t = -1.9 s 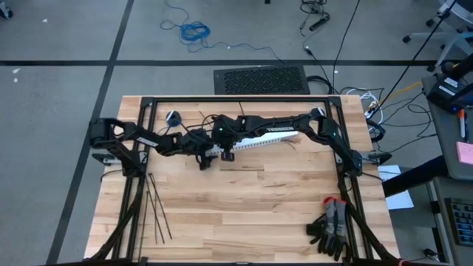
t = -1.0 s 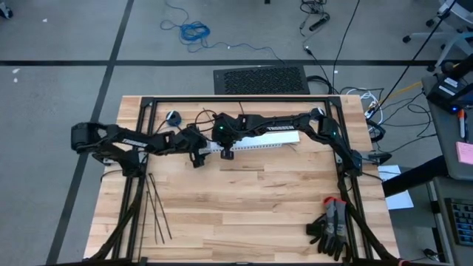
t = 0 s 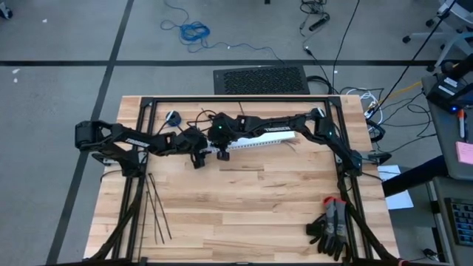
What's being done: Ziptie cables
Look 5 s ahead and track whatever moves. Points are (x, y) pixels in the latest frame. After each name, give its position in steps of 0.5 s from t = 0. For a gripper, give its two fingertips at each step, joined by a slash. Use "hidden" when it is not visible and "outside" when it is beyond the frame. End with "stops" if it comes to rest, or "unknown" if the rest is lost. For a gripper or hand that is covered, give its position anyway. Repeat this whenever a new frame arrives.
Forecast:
robot's left gripper: (209, 142)/(211, 151) (210, 142)/(212, 151) (204, 139)/(207, 152) (201, 135)/(205, 148) (201, 137)/(204, 147) (202, 139)/(205, 149) (203, 141)/(206, 151) (205, 146)/(206, 158) stops

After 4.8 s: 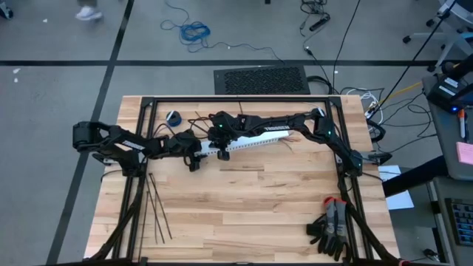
robot's right gripper: (213, 149)/(213, 149) (204, 150)/(204, 150) (208, 146)/(208, 146) (210, 146)/(210, 146) (210, 146)/(210, 146) (210, 146)/(210, 146) (210, 147)/(210, 147) (205, 149)/(205, 149) (214, 143)/(214, 143) (206, 148)/(206, 148) (203, 145)/(203, 145)

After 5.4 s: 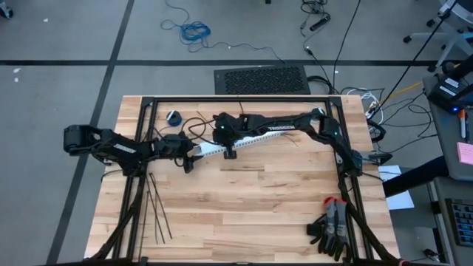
robot's right gripper: (218, 142)/(218, 142) (206, 150)/(206, 150) (211, 144)/(211, 144) (217, 141)/(217, 141) (218, 141)/(218, 141) (214, 148)/(214, 148) (205, 150)/(205, 150) (211, 147)/(211, 147) (202, 151)/(202, 151) (221, 142)/(221, 142) (215, 149)/(215, 149)

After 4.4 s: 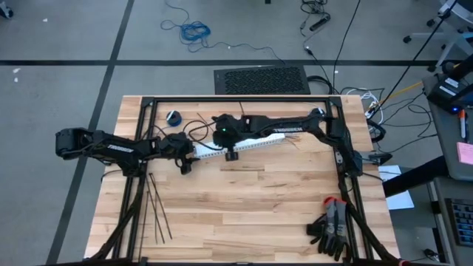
robot's left gripper: (198, 150)/(199, 159) (197, 150)/(199, 159) (197, 150)/(199, 160) (200, 151)/(200, 165) (195, 133)/(195, 150) (179, 129)/(180, 146) (185, 134)/(186, 151) (182, 134)/(183, 150) (185, 135)/(186, 150) (188, 139)/(190, 153) (188, 139)/(188, 153)
robot's right gripper: (216, 143)/(216, 143) (216, 148)/(216, 148) (216, 149)/(216, 149) (226, 133)/(226, 132) (275, 127)/(275, 124) (287, 147)/(287, 144) (288, 153)/(288, 150) (293, 148)/(293, 146) (292, 152)/(292, 149) stops

